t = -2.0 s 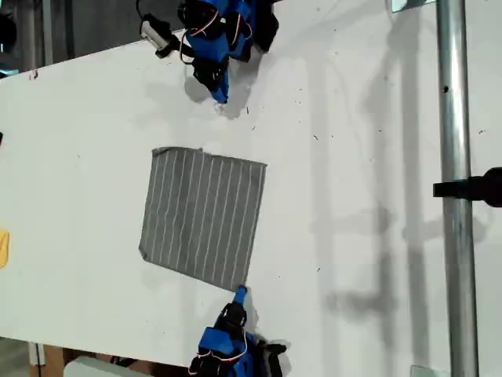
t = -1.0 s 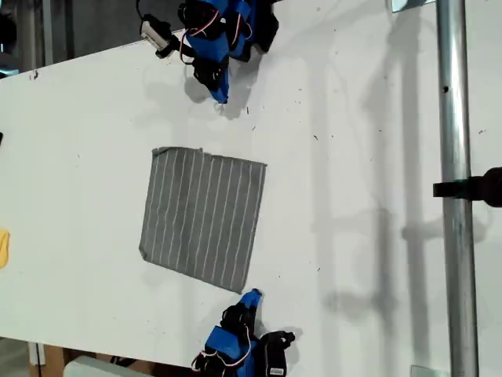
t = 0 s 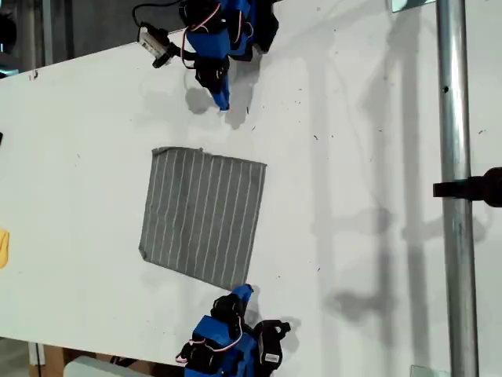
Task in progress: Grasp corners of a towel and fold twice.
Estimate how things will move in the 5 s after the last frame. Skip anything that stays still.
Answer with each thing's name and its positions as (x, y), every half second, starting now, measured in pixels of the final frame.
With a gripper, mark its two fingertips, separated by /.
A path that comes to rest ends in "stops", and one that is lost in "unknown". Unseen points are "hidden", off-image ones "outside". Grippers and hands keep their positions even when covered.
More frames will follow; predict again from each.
robot's left gripper: (247, 282)/(247, 282) (243, 282)/(243, 283) (241, 283)/(241, 283) (240, 283)/(240, 283) (239, 283)/(239, 283) (239, 284)/(239, 284) (227, 275)/(225, 290) (218, 281)/(212, 300) (234, 281)/(228, 300) (239, 283)/(234, 301) (236, 279)/(236, 280)
robot's right gripper: (224, 105)/(224, 105) (208, 144)/(208, 144) (222, 171)/(228, 177) (239, 165)/(254, 178) (239, 162)/(254, 175) (242, 166)/(243, 166) (242, 167)/(242, 168) (242, 168)/(242, 168) (244, 168)/(244, 168) stops

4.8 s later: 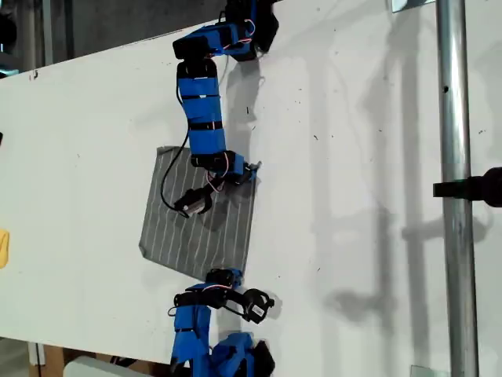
grey striped towel: (201, 215) (202, 214) (207, 210) (213, 205) (207, 203) (201, 201) (195, 200) stops
robot's left gripper: (238, 280)/(236, 286) (235, 275)/(235, 276) (258, 273)/(258, 273) (226, 263)/(226, 264) (186, 247)/(186, 248) (166, 251)/(166, 252) (184, 250)/(184, 251) (197, 253)/(197, 254) (193, 252)/(192, 256) (184, 264)/(181, 275) (206, 281)/(203, 291)
robot's right gripper: (246, 166)/(246, 166) (249, 164)/(249, 164) (274, 157)/(274, 157) (240, 154)/(240, 154) (194, 139)/(194, 139) (160, 134)/(160, 134) (202, 130)/(202, 131) (215, 137)/(215, 137) (209, 133)/(211, 139) (201, 117)/(206, 138) (190, 105)/(191, 127)

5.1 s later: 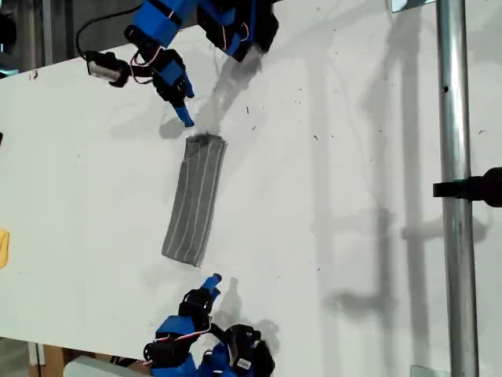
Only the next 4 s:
grey striped towel: (195, 200) (195, 200) (195, 200) (194, 200) (197, 186) (202, 169) (211, 154) (208, 163) (206, 177)
robot's left gripper: (216, 283)/(214, 292) (242, 291)/(242, 291) (255, 289)/(255, 289) stops
robot's right gripper: (190, 94)/(189, 117) (228, 85)/(219, 113) (222, 104)/(212, 133) (210, 122)/(201, 149) (202, 135)/(200, 143) (208, 104)/(208, 105) (195, 112)/(195, 113) (188, 164)/(188, 165) (168, 160)/(163, 171)

